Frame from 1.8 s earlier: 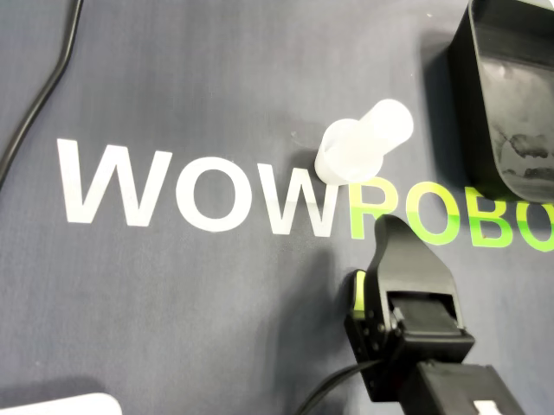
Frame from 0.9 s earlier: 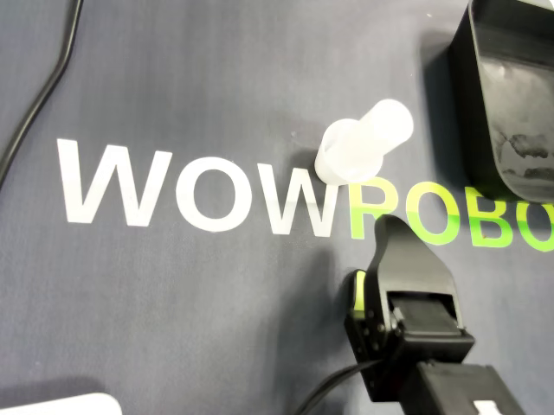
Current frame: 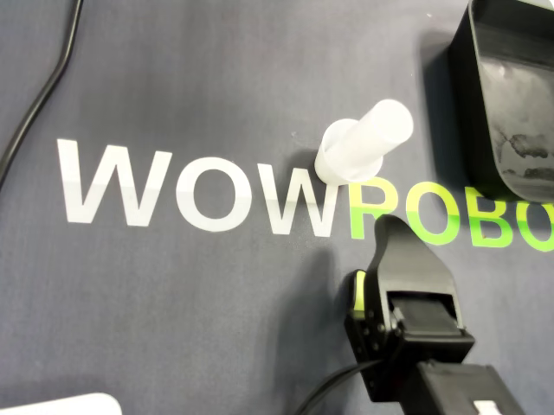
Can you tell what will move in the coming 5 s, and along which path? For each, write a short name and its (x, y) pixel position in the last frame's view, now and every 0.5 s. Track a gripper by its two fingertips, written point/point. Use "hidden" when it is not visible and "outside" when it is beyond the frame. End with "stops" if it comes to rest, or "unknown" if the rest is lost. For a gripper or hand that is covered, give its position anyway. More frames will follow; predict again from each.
gripper: (360, 242)/(352, 274) (360, 242)/(352, 274) (360, 242)/(352, 274) (360, 242)/(352, 274) (363, 231)/(356, 263) (414, 125)/(403, 165) outside (379, 107)/(427, 113) (363, 161)/(408, 166) (373, 121)/(417, 128) (342, 124)/(383, 128)

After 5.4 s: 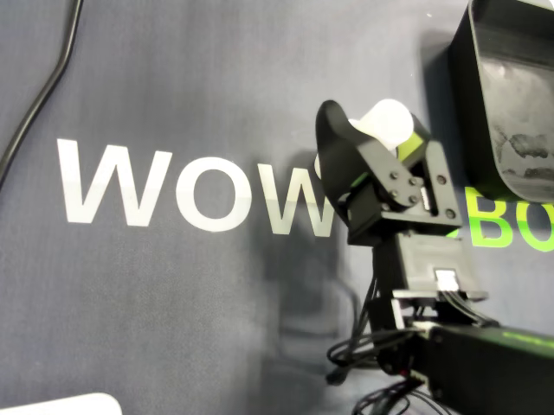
white plastic tube: (370, 138) (370, 138) (373, 136) (377, 137) (380, 139) (381, 138) (382, 137) (413, 118) (451, 94) (489, 70) hidden
gripper: (325, 110)/(364, 113) (317, 110)/(354, 112) (329, 111)/(352, 112) (343, 111)/(352, 112) (370, 91)/(379, 92) (395, 71)/(405, 73) (350, 108)/(366, 110) (351, 106)/(360, 107) (358, 86)/(364, 87) (454, 15)/(459, 19) outside

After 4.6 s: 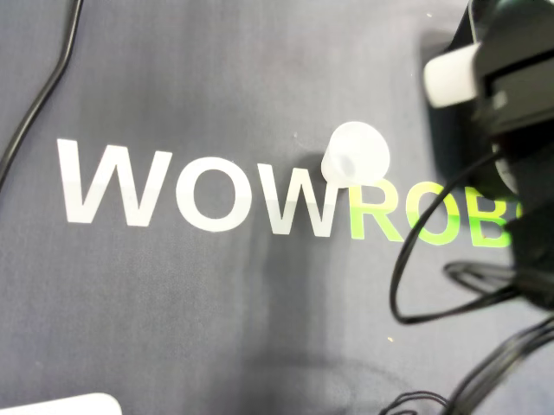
white plastic tube: (497, 66) hidden hidden hidden hidden hidden (502, 74) (440, 81) (397, 119) (378, 137) (379, 138)
gripper: outside outside outside outside outside outside (473, 20)/(477, 24) (393, 42)/(400, 42) (362, 92)/(368, 92) (341, 102)/(357, 102) (363, 60)/(395, 62)

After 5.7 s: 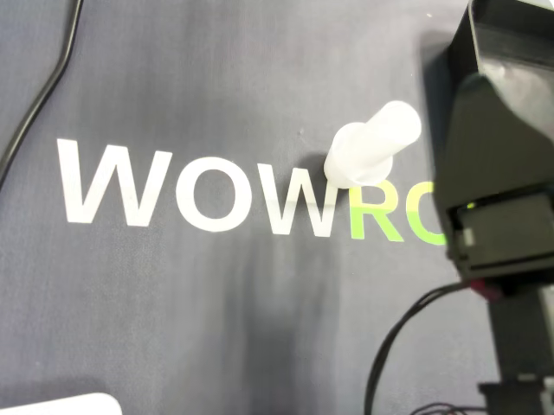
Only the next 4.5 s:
gripper: (452, 93)/(468, 115) (440, 121)/(426, 157) (396, 169)/(385, 208) (362, 223)/(357, 257) (353, 228)/(350, 262) (345, 240)/(343, 273) stops

